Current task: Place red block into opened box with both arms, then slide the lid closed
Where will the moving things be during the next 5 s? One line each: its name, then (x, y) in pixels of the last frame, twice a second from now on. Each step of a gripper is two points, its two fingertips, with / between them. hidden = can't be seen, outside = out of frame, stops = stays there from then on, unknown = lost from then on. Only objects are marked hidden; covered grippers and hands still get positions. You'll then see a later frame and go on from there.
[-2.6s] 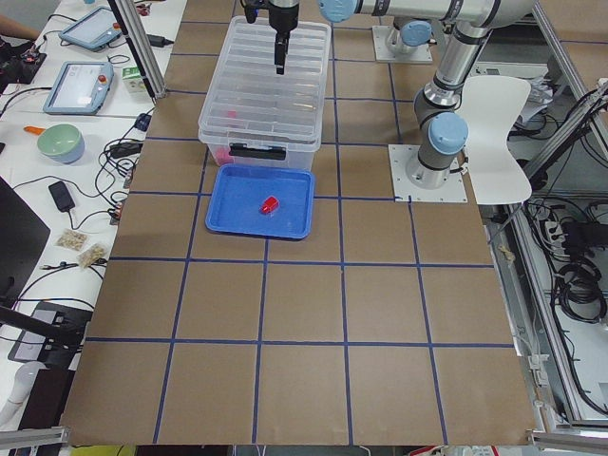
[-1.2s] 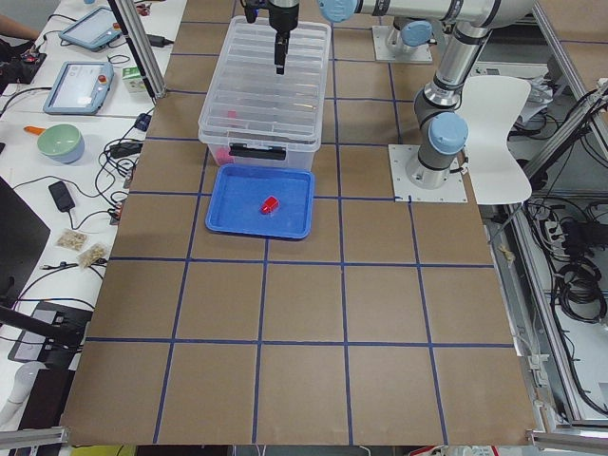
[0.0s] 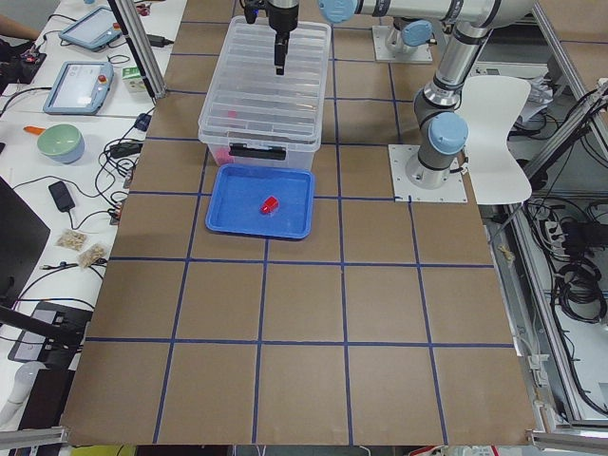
clear ribbed plastic lid: (269, 80) (269, 75) (269, 71) (270, 67) (271, 61) (271, 58) (272, 54) (272, 51) stops
robot's left gripper: (280, 75)/(284, 56) (280, 75)/(284, 56) (280, 75)/(284, 56) (280, 75)/(284, 56) (280, 75)/(284, 56) (280, 75)/(284, 56) (280, 75)/(284, 56) (280, 75)/(284, 56) (279, 75)/(283, 56) (277, 90)/(277, 69) (269, 144)/(266, 121)
robot's right gripper: (275, 27)/(277, 15) (275, 26)/(277, 14) (274, 22)/(276, 10) (273, 17)/(275, 5) (273, 12)/(274, 0) (274, 9)/outside (274, 6)/outside (275, 2)/outside (276, 0)/outside outside outside

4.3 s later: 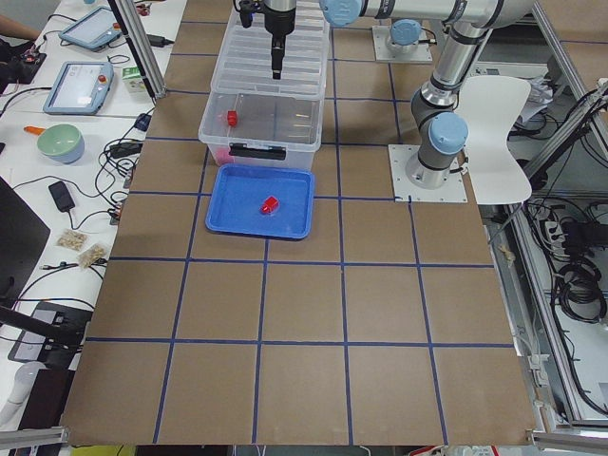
red block: (270, 204) (270, 204) (270, 204) (270, 204) (270, 205) (270, 206) (268, 194) (265, 178) (263, 162) (267, 129) (272, 122)
robot's left gripper: (277, 80)/(279, 60) (274, 113)/(273, 91) (265, 174)/(261, 151) (265, 203)/(258, 180) (273, 215)/(263, 193) (272, 214)/(262, 193) (270, 212)/(266, 201) (265, 208)/(261, 200) (259, 181)/(257, 172) (266, 127)/(265, 118) (270, 133)/(270, 125)

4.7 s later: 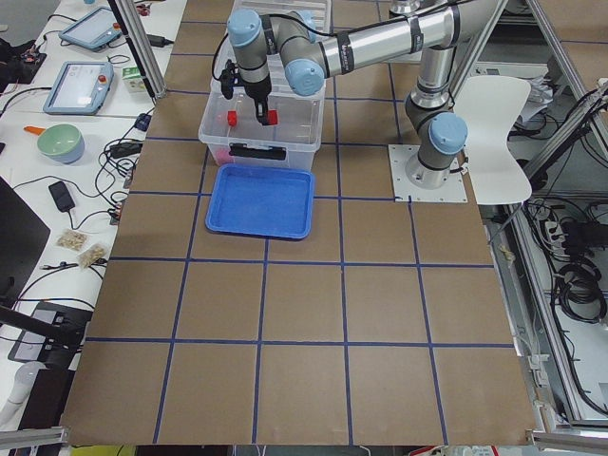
red block: (270, 117) (274, 125) (278, 132) (280, 138) (281, 142) stops
robot's left gripper: (268, 125)/(268, 117) (271, 133)/(271, 126) (276, 139)/(276, 132) (278, 144)/(279, 137) (280, 149)/(280, 141) (278, 150)/(279, 136) (274, 139)/(275, 121) (270, 101)/(272, 82) (276, 78)/(279, 60) stops

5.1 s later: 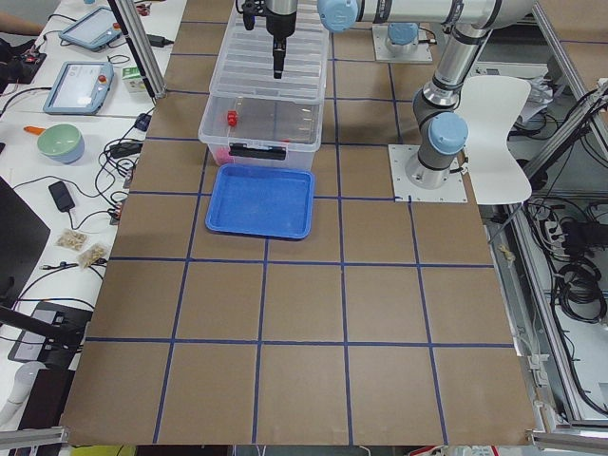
clear ribbed plastic lid: (273, 49) (272, 56) (271, 62) (270, 67) (269, 73) (269, 77) stops
robot's right gripper: outside (293, 4)/outside (292, 12)/outside (292, 19)/(294, 6) (292, 21)/(294, 8) (292, 22)/(294, 9) (292, 23)/(294, 11) (286, 8)/outside outside outside outside

